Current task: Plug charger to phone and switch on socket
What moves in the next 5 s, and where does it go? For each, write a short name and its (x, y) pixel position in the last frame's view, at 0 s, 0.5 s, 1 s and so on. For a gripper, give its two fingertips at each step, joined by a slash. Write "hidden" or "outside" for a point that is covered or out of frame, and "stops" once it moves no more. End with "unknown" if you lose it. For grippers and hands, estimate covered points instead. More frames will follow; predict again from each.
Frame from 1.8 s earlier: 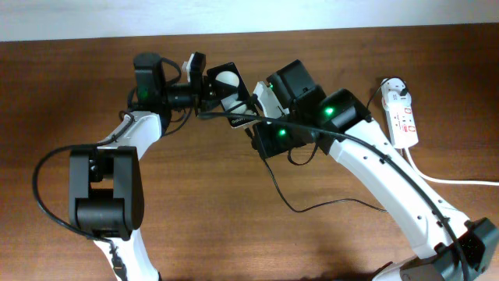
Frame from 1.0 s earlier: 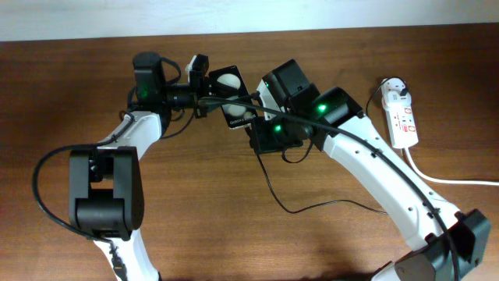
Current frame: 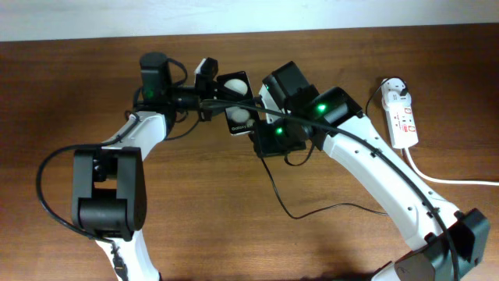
black Galaxy phone: (238, 103) (232, 102) (229, 101) (229, 101) (229, 100) (229, 100) (230, 101) (228, 98) (233, 100) (243, 100) (242, 108)
black charger cable: (348, 204) (345, 203) (343, 202) (343, 202) (343, 202) (341, 202) (339, 203) (337, 202) (339, 203) (342, 204) (343, 205)
robot's left gripper: (242, 99)/(242, 98) (233, 94)/(233, 94) (233, 96)/(233, 96) (233, 96)/(233, 96) (233, 96)/(233, 96) (232, 97)/(232, 96) (234, 98)/(234, 97) (233, 97)/(233, 97) (244, 100)/(243, 100) (243, 96)/(243, 96) (246, 115)/(246, 115)
robot's right gripper: (257, 149)/(257, 149) (256, 130)/(256, 130) (246, 150)/(247, 150) (248, 148)/(248, 148) (246, 146)/(246, 146) (244, 137)/(246, 137) (244, 144)/(257, 142) (241, 148)/(242, 148) (238, 144)/(259, 138) (263, 142)/(308, 128) (272, 158)/(316, 144)

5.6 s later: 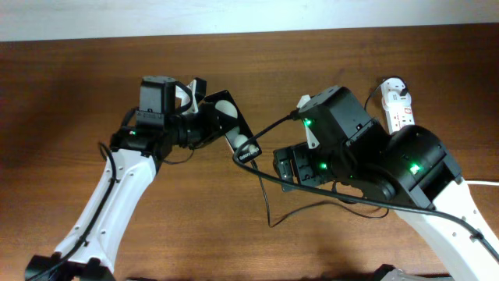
black Galaxy phone: (233, 126) (251, 130) (251, 139) (258, 144) (255, 147) (255, 149) stops
black charger cable: (345, 207) (346, 210) (347, 211) (350, 213) (352, 214) stops
robot's left gripper: (235, 121)/(235, 121) (257, 124)/(258, 124) (251, 131)/(251, 131) (261, 140)/(262, 139) (258, 146)/(259, 146) (261, 149)/(261, 149) (253, 149)/(273, 143) (235, 141)/(264, 137) (167, 146)/(202, 141) (117, 168)/(167, 162) (95, 215)/(145, 201)

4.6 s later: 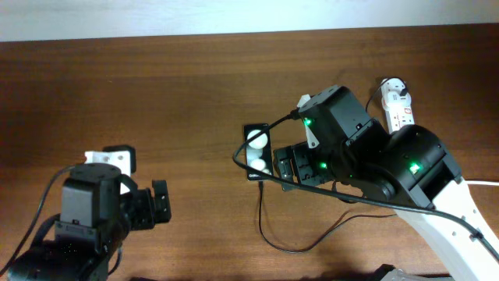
robot's left gripper: (114, 188)/(164, 182) (93, 218)/(143, 204) (71, 271)/(125, 250) outside outside (97, 191)/(140, 179) (119, 183)/(157, 173) (120, 184)/(158, 174) (127, 180)/(168, 178) stops
robot's right gripper: (277, 165)/(322, 151) (277, 165)/(322, 151) (265, 140)/(310, 127) (256, 100)/(303, 91) (289, 82)/(337, 83) (300, 100)/(348, 100) (304, 108)/(353, 108) (304, 107)/(347, 108) (366, 100)/(384, 106) (421, 99)/(437, 111) (421, 89)/(429, 98)

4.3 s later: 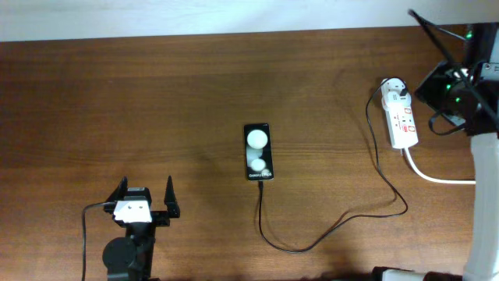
robot's right gripper: (426, 86)/(443, 99) (421, 93)/(433, 105) (414, 100)/(416, 103) (410, 103)/(413, 106) (402, 112)/(419, 128) (412, 107)/(434, 129) (409, 109)/(433, 129) (401, 114)/(427, 132) (409, 111)/(436, 130) stops

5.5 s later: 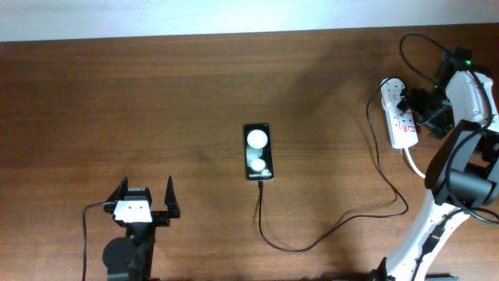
robot's right gripper: (398, 115)/(425, 134) (393, 120)/(421, 142) (437, 81)/(465, 111) (497, 23)/outside (445, 65)/(449, 65) (460, 110)/(464, 108) (475, 196)/(494, 180) outside outside (382, 171)/(422, 164) (354, 164)/(388, 164)

